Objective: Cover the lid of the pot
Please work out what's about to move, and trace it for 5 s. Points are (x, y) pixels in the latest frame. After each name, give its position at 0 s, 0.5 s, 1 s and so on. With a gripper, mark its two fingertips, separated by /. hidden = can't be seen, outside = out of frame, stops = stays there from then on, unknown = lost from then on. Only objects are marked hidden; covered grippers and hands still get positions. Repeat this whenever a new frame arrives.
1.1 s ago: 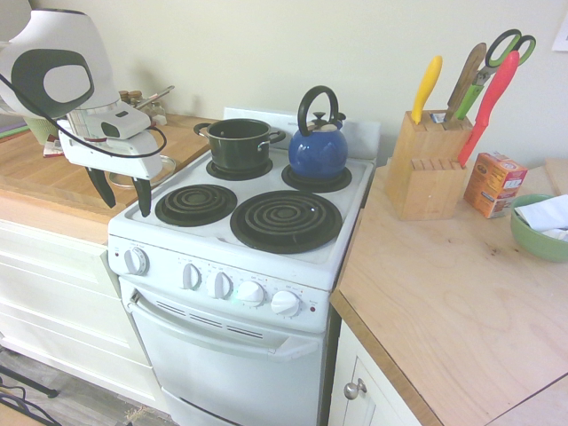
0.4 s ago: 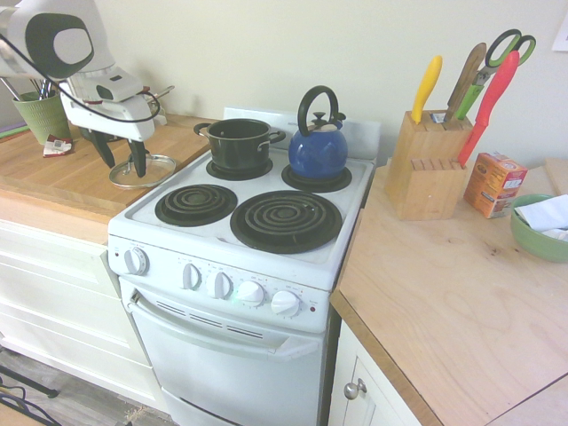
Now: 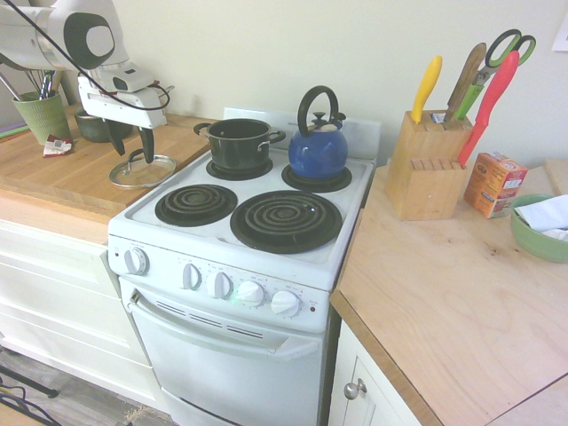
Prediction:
glass pot lid: (142, 170) (142, 170) (142, 170) (142, 170) (145, 166) (155, 148) (182, 136) (209, 124) (226, 118) (228, 123) (231, 123)
gripper: (150, 161)/(125, 154) (155, 158)/(132, 152) (157, 164)/(135, 158) (154, 163)/(140, 159) (149, 160)/(145, 159) (153, 129)/(153, 129) (188, 88)/(188, 88) (220, 101)/(220, 101) (232, 103)/(232, 103) (237, 112)/(237, 112) (234, 111)/(234, 111)

